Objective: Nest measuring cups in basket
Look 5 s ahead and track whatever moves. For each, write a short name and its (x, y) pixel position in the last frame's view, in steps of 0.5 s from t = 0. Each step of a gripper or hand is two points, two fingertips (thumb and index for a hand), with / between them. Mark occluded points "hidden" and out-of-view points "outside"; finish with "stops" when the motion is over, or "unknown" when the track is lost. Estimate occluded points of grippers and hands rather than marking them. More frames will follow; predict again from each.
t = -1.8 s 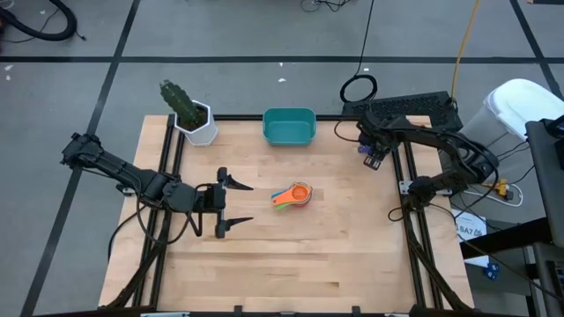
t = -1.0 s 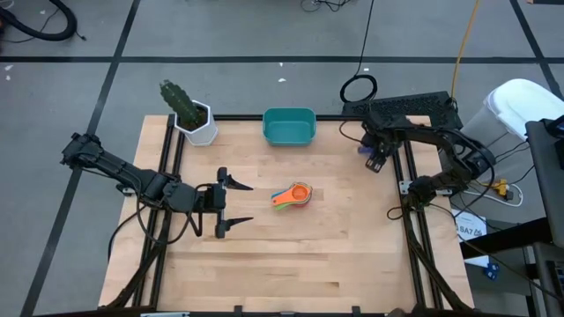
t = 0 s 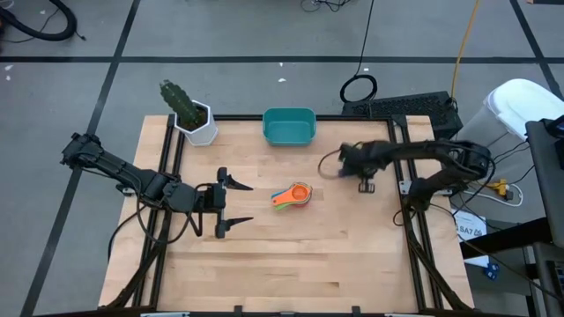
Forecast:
small dark blue measuring cup: (348, 171) (319, 188) (295, 201) (290, 195) (287, 192) (287, 195) (288, 198) (291, 196) stops
robot's left gripper: (254, 190)/(254, 218) (254, 190)/(254, 217) (253, 188)/(254, 215) (253, 188)/(254, 215) (253, 188)/(254, 215) (253, 188)/(254, 215) (253, 188)/(254, 216) (263, 185)/(270, 208) (270, 178)/(279, 200) (281, 187)/(287, 209) (280, 183)/(287, 204)
robot's right gripper: (361, 171)/(361, 171) (323, 174)/(323, 174) (308, 198)/(308, 198) (302, 198)/(302, 198) (298, 197)/(298, 197) (298, 200)/(298, 198) (297, 204)/(297, 194) (308, 201)/(308, 191) (357, 202)/(360, 193) (363, 203)/(368, 196) (355, 204)/(359, 197)

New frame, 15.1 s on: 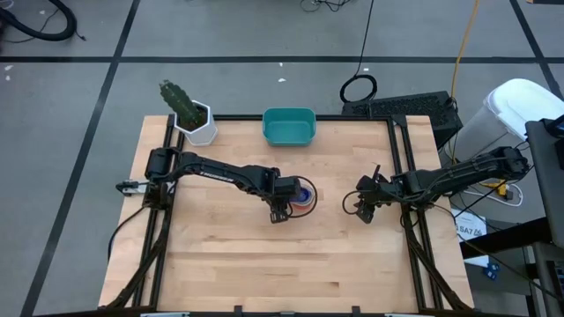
small dark blue measuring cup: (294, 195) (294, 195) (294, 195) (294, 195) (294, 188) (291, 171) (285, 148) (282, 132) (280, 119) (282, 116) (284, 116)
stack of colorful measuring cups: (295, 198) (295, 198) (295, 198) (295, 197) (295, 191) (292, 175) (288, 151) (287, 134) (285, 122) stops
robot's left gripper: (282, 195)/(284, 203) (282, 196)/(284, 204) (282, 197)/(284, 204) (282, 195)/(283, 203) (282, 190)/(284, 198) (280, 176)/(281, 183) (273, 151)/(275, 159) (270, 133)/(272, 140) (269, 121)/(270, 129) (271, 118)/(272, 126) (273, 117)/(275, 124)

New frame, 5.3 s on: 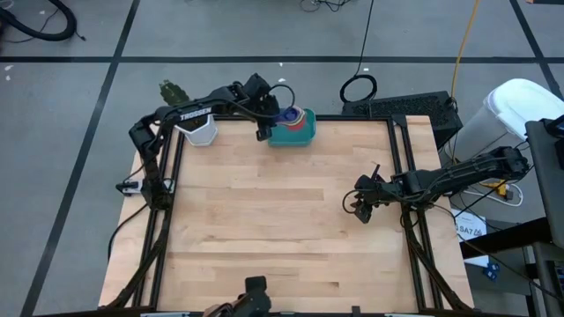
human hand: (247, 312)/(241, 300) (248, 310)/(243, 297) (250, 308)/(245, 295) (250, 307)/(246, 294) stops

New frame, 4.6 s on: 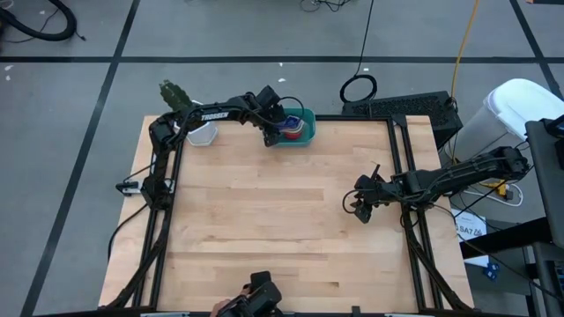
robot's left gripper: (276, 124)/(279, 134) (277, 120)/(279, 131) (282, 117)/(284, 128) (273, 120)/(274, 135) (227, 133)/(230, 149) (221, 171)/(224, 186) (219, 179)/(221, 193) (220, 183)/(220, 192) (222, 185)/(222, 185) stops
robot's right gripper: (349, 204)/(353, 197) (349, 204)/(353, 197) (349, 204)/(352, 197) (352, 204)/(355, 197) (355, 188)/(358, 180) (364, 183)/(366, 175) (355, 190)/(355, 179) (360, 188)/(360, 177) (357, 186)/(358, 176) (354, 185)/(354, 184) (353, 184)/(353, 184)

